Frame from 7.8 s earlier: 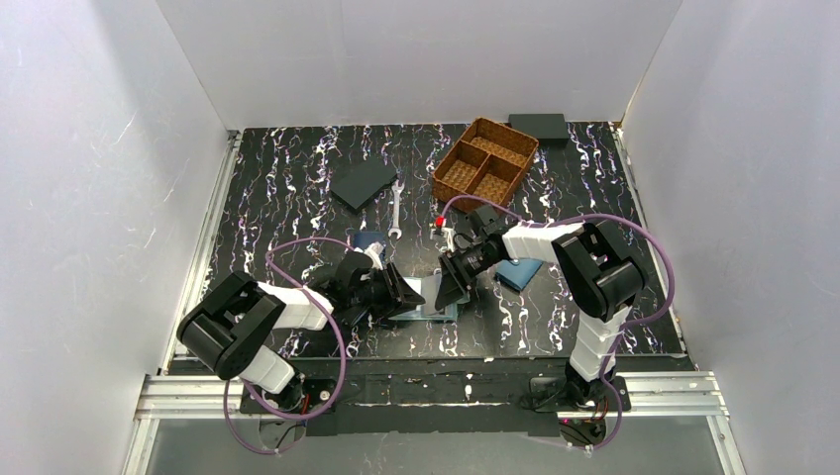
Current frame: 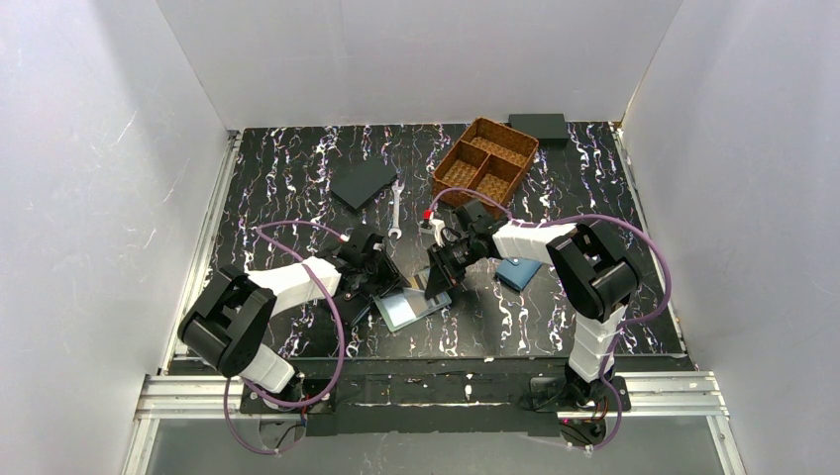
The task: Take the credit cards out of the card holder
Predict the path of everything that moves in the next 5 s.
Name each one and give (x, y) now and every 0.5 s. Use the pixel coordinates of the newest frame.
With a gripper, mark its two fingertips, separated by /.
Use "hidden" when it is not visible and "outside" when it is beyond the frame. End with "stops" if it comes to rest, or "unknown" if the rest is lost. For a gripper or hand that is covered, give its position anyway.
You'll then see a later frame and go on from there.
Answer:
light green card holder: (412, 303) (414, 303) (416, 302) (418, 301) (420, 301) (424, 293) (428, 283) (432, 279) stops
orange credit card: (419, 282) (420, 284) (422, 287) (423, 289) (425, 292) (430, 285) (437, 276) (438, 271) stops
robot's left gripper: (403, 288)/(408, 284) (405, 292)/(406, 291) (404, 296)/(407, 294) (405, 292)/(407, 291) (402, 297)/(407, 295) (391, 290)/(403, 287) (404, 259)/(424, 250) (432, 278)/(442, 270) (430, 281)/(441, 273) (431, 277)/(439, 271) (431, 275)/(432, 274)
robot's right gripper: (425, 296)/(426, 295) (419, 298)/(424, 295) (426, 299)/(426, 299) (425, 294)/(429, 292) (429, 295)/(429, 295) (434, 282)/(434, 282) (440, 274)/(440, 274) (441, 271)/(441, 271) (441, 269)/(441, 269) stops

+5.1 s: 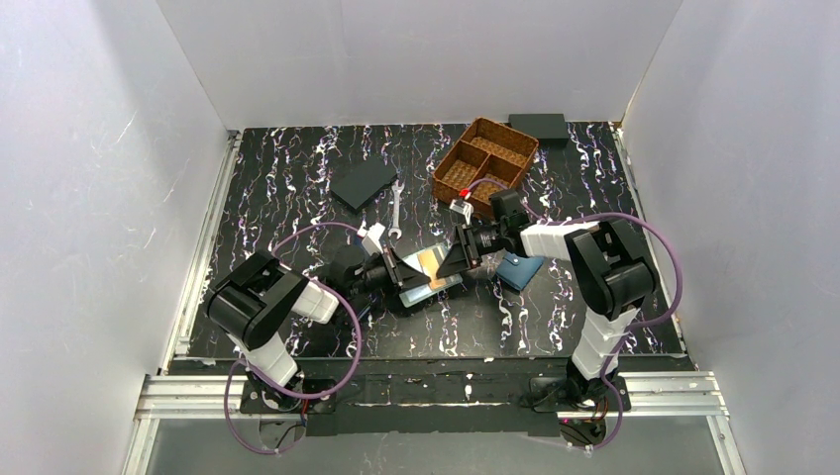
orange credit card: (432, 269) (432, 270) (432, 272) (431, 274) (431, 276) (432, 278) (434, 279) (435, 280) stops
robot's left gripper: (429, 277)/(430, 277) (428, 284)/(428, 284) (428, 281)/(432, 277) (428, 279)/(428, 279) (420, 289)/(420, 289) (419, 288)/(422, 285) (424, 281)/(428, 276) (428, 278)/(430, 277) (429, 280)/(429, 280) (428, 285)/(428, 285) (421, 292)/(422, 292)
robot's right gripper: (436, 274)/(438, 273) (440, 280)/(440, 280) (438, 276)/(438, 276) (440, 276)/(440, 276) (443, 283)/(443, 283) stops

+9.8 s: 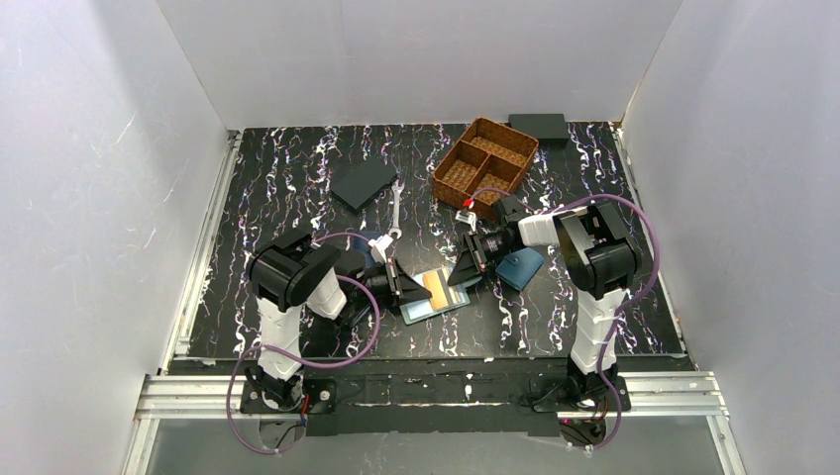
orange credit card: (437, 290) (432, 295) (432, 301) (430, 307) (429, 307) (425, 301) (424, 289) (423, 278) (432, 278) (441, 279) (454, 269)
robot's left gripper: (432, 294)/(432, 294) (427, 299)/(427, 299) (425, 304)/(425, 304) (424, 310)/(425, 310) (422, 309)/(422, 309) (415, 306)/(416, 307) (410, 296)/(411, 297) (419, 279)/(419, 279) (434, 281)/(435, 281) (425, 275)/(437, 275) (421, 263)/(421, 240)
robot's right gripper: (448, 281)/(448, 282) (454, 274)/(458, 273) (459, 277)/(465, 269) (452, 294)/(453, 287) (452, 293)/(452, 293) (457, 291)/(457, 291) (464, 286)/(467, 279) (460, 284)/(459, 267) (454, 288)/(449, 278) (452, 285)/(452, 285) (470, 239)/(470, 239)

